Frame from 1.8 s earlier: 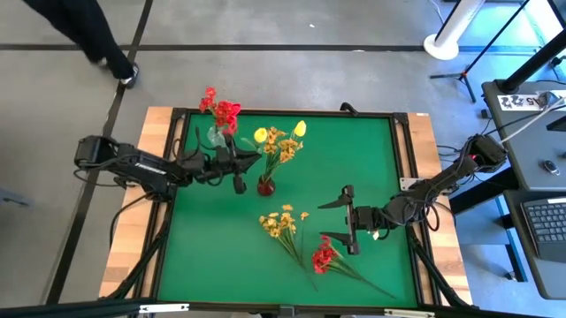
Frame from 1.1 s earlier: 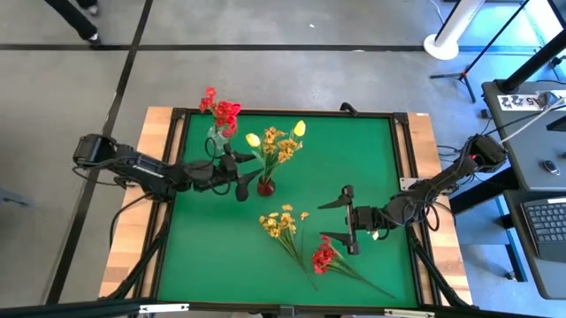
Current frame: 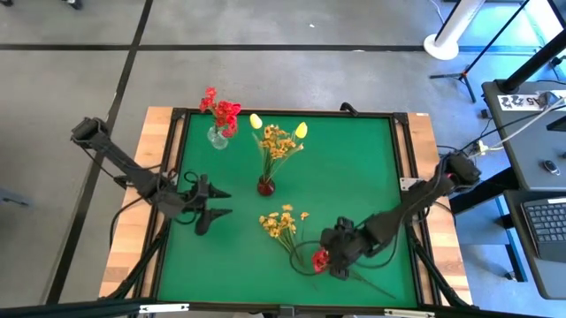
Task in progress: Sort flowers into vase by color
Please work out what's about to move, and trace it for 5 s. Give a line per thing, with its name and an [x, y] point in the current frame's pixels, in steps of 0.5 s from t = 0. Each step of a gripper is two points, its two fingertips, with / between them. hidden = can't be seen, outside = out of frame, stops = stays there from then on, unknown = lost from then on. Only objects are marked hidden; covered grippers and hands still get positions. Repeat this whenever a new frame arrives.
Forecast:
red flower bunch: [336, 264] [337, 264] [336, 262] [333, 260] [333, 259] [330, 252] [321, 236] [311, 220] [283, 207] [272, 202] [254, 185]
robot's left gripper: [231, 197]/[232, 211] [231, 198]/[231, 212] [231, 197]/[231, 212] [232, 197]/[232, 212] [232, 196]/[232, 211] [232, 196]/[232, 210] [231, 188]/[233, 202] [229, 188]/[224, 205] [262, 196]/[259, 216] [275, 192]/[274, 209] [261, 184]/[261, 185]
robot's right gripper: [325, 262]/[329, 243] [346, 270]/[354, 253] [342, 268]/[346, 259] [336, 257]/[336, 256] [337, 274]/[342, 261] [343, 262]/[345, 258] [337, 238]/[337, 237] [310, 212]/[310, 211] [277, 215]/[277, 214] [270, 213]/[270, 212] [285, 215]/[287, 206]

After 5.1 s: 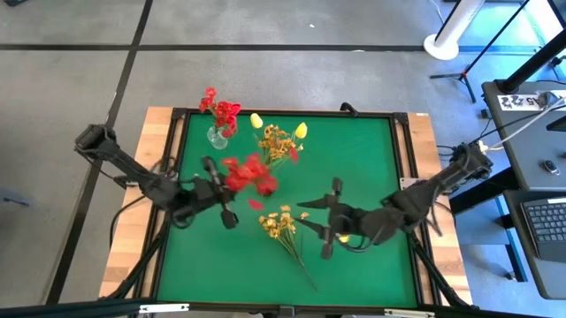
red flower bunch: [249, 181] [219, 132] [196, 101] [186, 89] [198, 104] [205, 108] [204, 110] [204, 112] stops
robot's left gripper: [251, 177]/[252, 177] [218, 134]/[218, 134] [200, 92]/[200, 92] [185, 89]/[185, 89] [197, 106]/[197, 106] [203, 109]/[203, 109] [203, 115]/[204, 115] [198, 116]/[208, 121] [190, 123]/[205, 129] [203, 143]/[215, 150] [229, 202]/[226, 213]
robot's right gripper: [293, 218]/[295, 206] [319, 224]/[324, 206] [321, 225]/[327, 208] [321, 225]/[327, 208] [321, 225]/[326, 209] [318, 225]/[324, 209] [318, 226]/[324, 209] [318, 225]/[324, 209] [318, 225]/[324, 209] [318, 230]/[323, 213] [303, 249]/[306, 235]

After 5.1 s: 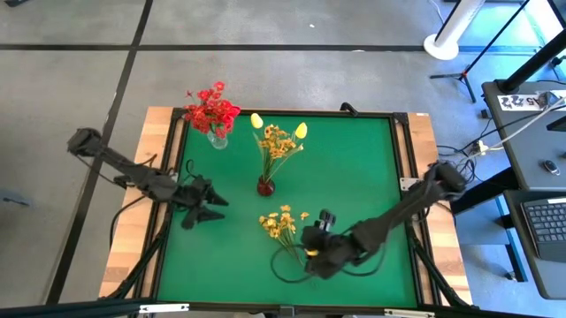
yellow flower bunch: [286, 236] [286, 236] [284, 234] [267, 224] [250, 215] [258, 181] [263, 156] [262, 162] [268, 170] [271, 175] [264, 171]
yellow tulip: [261, 141] [261, 141] [261, 141] [261, 141] [261, 141] [261, 141] [258, 143] [251, 149] [246, 159] [242, 168] [242, 169]
yellow tulip: [289, 148] [289, 148] [289, 148] [289, 148] [289, 148] [288, 147] [284, 144] [273, 142] [262, 144] [253, 146] [252, 147]
yellow flower bunch: [276, 148] [276, 148] [276, 148] [276, 148] [276, 148] [276, 148] [273, 148] [266, 150] [260, 153] [255, 156] [254, 156]
robot's right gripper: [300, 247]/[304, 233] [293, 256]/[299, 245] [294, 252]/[297, 246] [291, 238]/[291, 237] [269, 223]/[269, 223] [265, 181]/[265, 181] [262, 166]/[262, 166] [260, 171]/[260, 170] [265, 177]/[266, 175] [268, 177]/[270, 174] [270, 181]/[278, 171]

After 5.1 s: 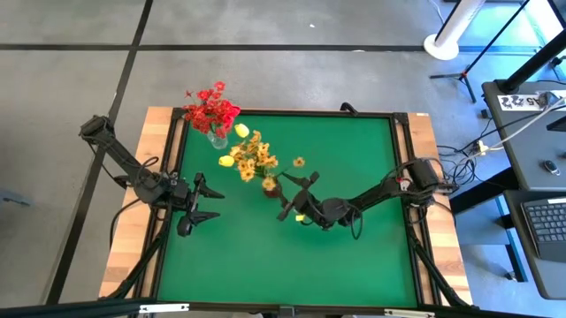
robot's left gripper: [223, 199]/[219, 216] [223, 189]/[222, 205] [221, 165]/[225, 175] [233, 162]/[233, 162] [232, 171]/[232, 171] [232, 172]/[232, 172] [232, 172]/[232, 172] stops
robot's right gripper: [271, 184]/[280, 173] [285, 198]/[294, 184] [330, 170]/[332, 164] [338, 164]/[338, 163] [341, 168]/[341, 168] [341, 174]/[341, 174] [354, 166]/[354, 166] [356, 174]/[356, 174] [357, 168]/[357, 168] stops

